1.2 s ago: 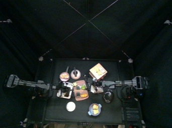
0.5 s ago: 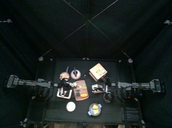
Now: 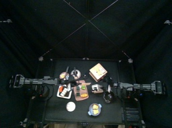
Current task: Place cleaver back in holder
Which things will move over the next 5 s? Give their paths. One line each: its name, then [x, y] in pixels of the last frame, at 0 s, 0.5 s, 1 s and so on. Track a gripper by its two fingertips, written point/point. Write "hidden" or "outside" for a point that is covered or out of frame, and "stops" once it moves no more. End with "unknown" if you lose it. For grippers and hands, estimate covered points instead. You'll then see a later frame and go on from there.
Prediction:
toy cleaver: [84, 84] [87, 84] [89, 85] [90, 86] stops
robot's left gripper: [78, 82]/[79, 85] [83, 82]/[83, 85] [83, 85]/[83, 88] stops

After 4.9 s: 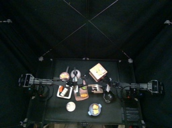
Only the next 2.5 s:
toy cleaver: [90, 86] [91, 86] [93, 86] [93, 86] [94, 86] [95, 87]
robot's left gripper: [84, 84]/[84, 87] [84, 84]/[85, 87] [86, 83]/[86, 86] [88, 82]/[89, 85] [91, 80]/[91, 86] [92, 79]/[93, 85]

